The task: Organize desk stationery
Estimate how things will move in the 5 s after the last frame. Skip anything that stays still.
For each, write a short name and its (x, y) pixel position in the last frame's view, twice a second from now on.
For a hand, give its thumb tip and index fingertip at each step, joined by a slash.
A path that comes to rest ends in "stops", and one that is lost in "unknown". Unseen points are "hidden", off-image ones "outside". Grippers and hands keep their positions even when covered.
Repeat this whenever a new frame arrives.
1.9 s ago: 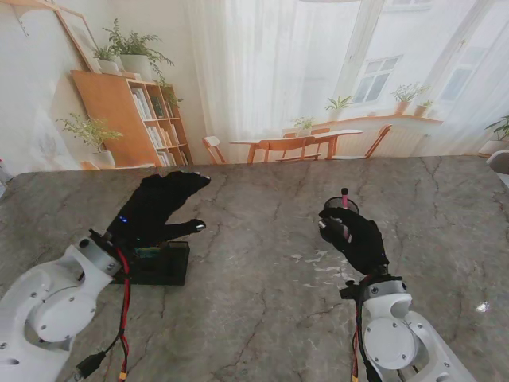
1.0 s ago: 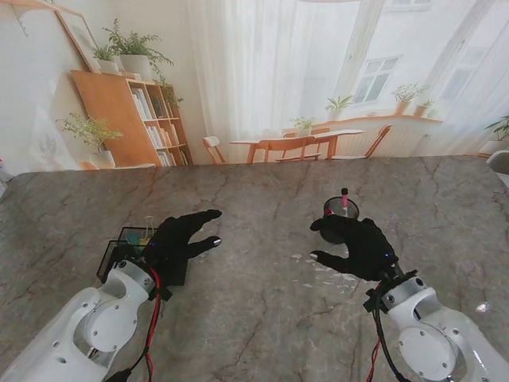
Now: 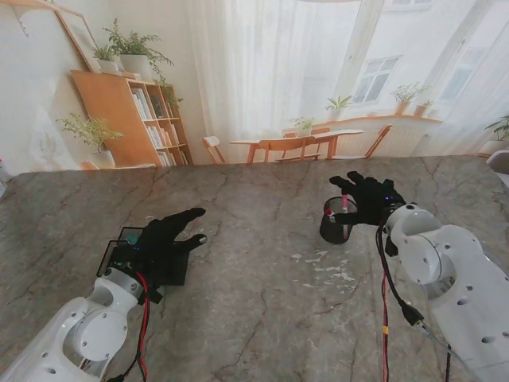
black mesh pen cup with markers: (339, 220) (339, 220) (338, 219) (330, 224) (318, 233) (305, 243) (285, 259) (276, 269) stops
right black-gloved robot hand: (331, 217)/(331, 180) (326, 221)/(325, 187) (325, 226)/(321, 194) (321, 233)/(315, 203) (309, 243)/(300, 215) (297, 254)/(286, 227) (280, 272)/(264, 244) (270, 281)/(250, 251) (269, 284)/(248, 251) (268, 283)/(249, 251) (265, 279)/(245, 246)

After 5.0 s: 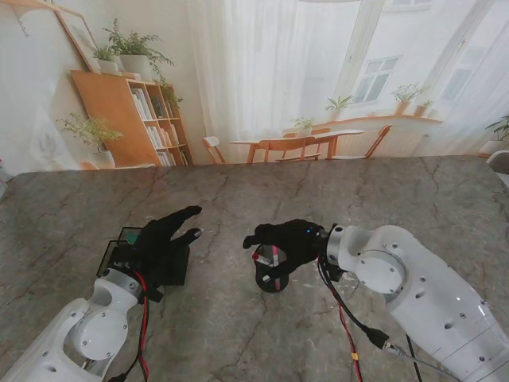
black mesh pen cup with markers: (273, 267) (274, 266) (274, 266) (274, 266) (274, 266) (274, 266) (274, 271) (272, 272) (258, 266) (233, 257) (216, 251)
left black-gloved robot hand: (200, 232)/(200, 209) (200, 232)/(201, 210) (204, 233)/(205, 211) (227, 247)/(230, 216) (270, 263)/(285, 227) (279, 278)/(301, 247) (277, 290)/(303, 262) (272, 291)/(297, 265) (257, 285)/(281, 262) (230, 276)/(254, 253) (213, 269)/(236, 247)
right black-gloved robot hand: (265, 279)/(245, 246) (273, 259)/(255, 226) (285, 208)/(282, 178) (316, 221)/(324, 197) (323, 232)/(331, 210) stops

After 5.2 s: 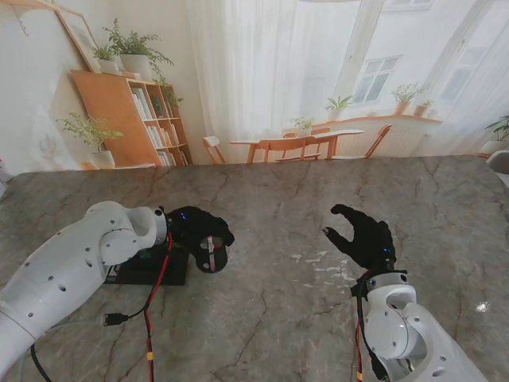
left black-gloved robot hand: (207, 267)/(229, 244) (204, 271)/(228, 249) (205, 273)/(234, 247) (205, 275)/(236, 245) (207, 275)/(238, 242) (209, 274)/(242, 238) (212, 271)/(244, 232) (213, 269)/(243, 233) (214, 261)/(241, 226) (219, 243)/(236, 203) (221, 246)/(225, 208)
right black-gloved robot hand: (324, 229)/(332, 210) (324, 229)/(332, 210) (324, 229)/(332, 210) (324, 228)/(332, 210) (324, 228)/(332, 210) (324, 228)/(332, 211) (325, 228)/(333, 211) (326, 228)/(334, 210) (326, 228)/(334, 210) (324, 227)/(331, 209) (315, 232)/(320, 213)

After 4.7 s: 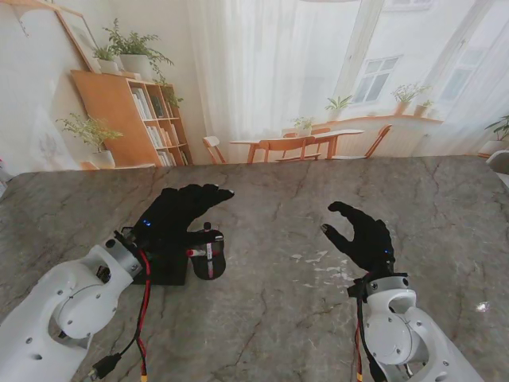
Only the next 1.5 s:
left black-gloved robot hand: (222, 237)/(233, 194) (220, 252)/(219, 218) (213, 257)/(212, 226) (209, 260)/(208, 230)
right black-gloved robot hand: (322, 227)/(329, 208) (309, 236)/(313, 216) (307, 246)/(311, 227) (306, 251)/(310, 233)

